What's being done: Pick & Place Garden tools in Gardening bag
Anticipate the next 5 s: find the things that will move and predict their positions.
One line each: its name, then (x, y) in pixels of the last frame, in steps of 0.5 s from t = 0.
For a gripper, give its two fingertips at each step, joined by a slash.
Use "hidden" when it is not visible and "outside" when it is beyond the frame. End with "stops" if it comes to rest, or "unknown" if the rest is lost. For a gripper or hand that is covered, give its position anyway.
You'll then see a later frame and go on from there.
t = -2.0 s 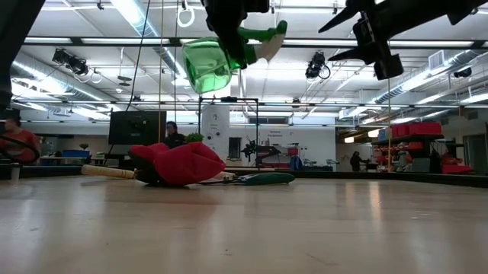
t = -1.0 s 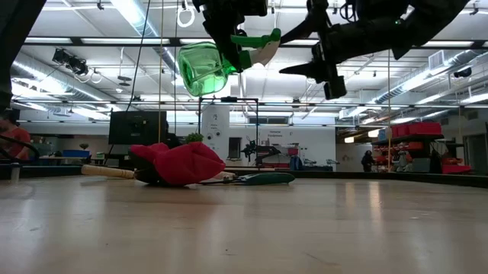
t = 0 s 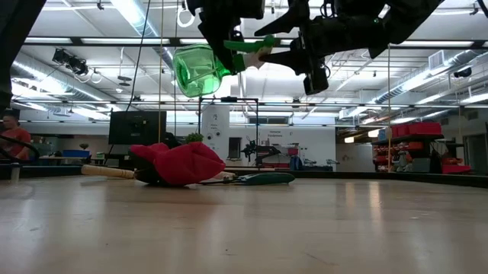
green spray bottle: (217, 65) (217, 65) (217, 65) (216, 64) (215, 64) (216, 63) (216, 58) (224, 43) (239, 35) (253, 4) (261, 1)
robot's left gripper: (232, 74)/(228, 69) (232, 74)/(228, 69) (233, 74)/(227, 69) (234, 74)/(226, 67) (227, 61)/(217, 53) (235, 19)/(230, 9) (236, 13)/(231, 2) outside outside outside outside
robot's right gripper: (255, 37)/(259, 59) (256, 45)/(259, 57) (257, 47)/(259, 54) (257, 46)/(259, 52) (257, 46)/(259, 52) (257, 46)/(259, 52) (257, 43)/(258, 49) (267, 32)/(268, 39) (281, 25)/(282, 31) outside/(297, 3) outside

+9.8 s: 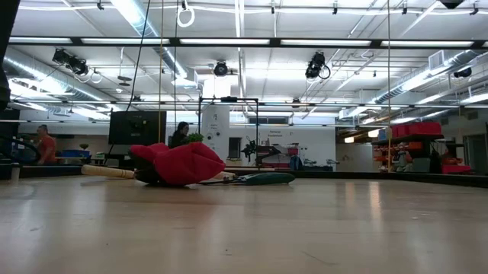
green spray bottle: hidden (486, 17) hidden (478, 5) (476, 5) (476, 5) (479, 2) hidden hidden hidden hidden

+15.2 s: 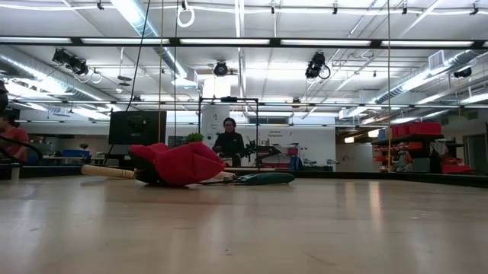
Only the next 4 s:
robot's left gripper: outside outside outside outside outside (150, 42)/(150, 41) (154, 56)/(155, 55) (145, 75)/(149, 73) (139, 81)/(147, 80)
robot's right gripper: outside outside outside outside outside outside (329, 0)/(328, 12) (323, 9)/(323, 20) (323, 10)/(323, 20)

